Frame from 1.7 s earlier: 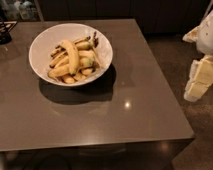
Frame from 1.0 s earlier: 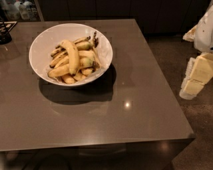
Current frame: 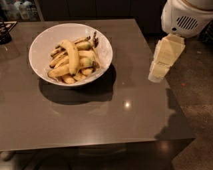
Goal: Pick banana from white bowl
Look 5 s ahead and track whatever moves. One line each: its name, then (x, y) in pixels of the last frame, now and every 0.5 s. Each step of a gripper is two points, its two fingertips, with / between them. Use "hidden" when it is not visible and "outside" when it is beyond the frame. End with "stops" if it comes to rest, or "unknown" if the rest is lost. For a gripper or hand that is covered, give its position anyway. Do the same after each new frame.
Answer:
robot gripper: (154, 80)/(163, 26) (139, 68)/(152, 15) (129, 63)/(145, 12) (123, 62)/(142, 10) (120, 59)/(141, 8) (99, 62)/(118, 13) (88, 65)/(106, 18) (79, 65)/(99, 22) (71, 60)/(93, 24) (68, 57)/(89, 29) (68, 59)/(86, 36)

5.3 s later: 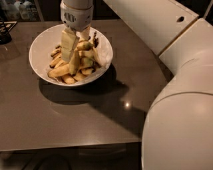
yellow banana: (72, 55) (72, 55) (72, 54) (72, 54) (72, 54) (72, 54) (72, 54) (71, 54) (70, 55) (67, 53) (64, 47)
robot gripper: (66, 61)/(85, 39) (58, 59)/(75, 40) (55, 60)/(71, 41) (54, 60)/(71, 41) (53, 61)/(71, 41) (59, 61)/(77, 42) (65, 59)/(79, 42) (66, 58)/(79, 44) (67, 58)/(77, 48) (67, 54)/(74, 46) (68, 49)/(75, 42)

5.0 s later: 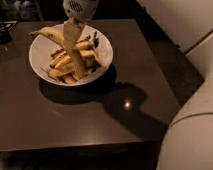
yellow banana: (64, 47) (63, 45) (63, 45) (64, 46) (68, 52) (74, 73) stops
robot gripper: (68, 49)/(75, 42) (69, 48)/(75, 40) (68, 47)/(75, 39) (68, 45)/(73, 39) (68, 41)/(71, 38) (68, 41)/(71, 39) (68, 41)/(71, 39) (66, 44)/(72, 36) (59, 50)/(77, 28) (54, 56)/(80, 23) (52, 62)/(82, 24)

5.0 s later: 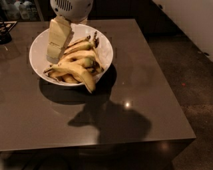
robot gripper: (52, 62)/(82, 24) (60, 63)/(81, 34) (68, 60)/(77, 47) (69, 65)/(80, 53) (72, 69)/(81, 59) (72, 70)/(82, 60) (72, 70)/(82, 60) (70, 72)/(80, 63) (68, 74)/(78, 63) (68, 74)/(78, 64) (69, 73)/(78, 65)

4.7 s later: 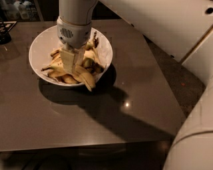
yellow banana: (73, 72) (73, 72) (73, 72) (73, 73) (73, 73) (73, 71) (73, 66) (70, 60) (69, 57) (70, 57) (73, 60)
robot gripper: (69, 73)/(78, 64) (70, 73)/(78, 65) (71, 72)/(78, 65) (71, 72)/(78, 66) (71, 72)/(78, 66) (71, 70)/(78, 64) (73, 63)/(80, 58) (73, 58)/(80, 52) (73, 55)/(80, 49) (74, 54)/(81, 49) (77, 57)/(84, 52)

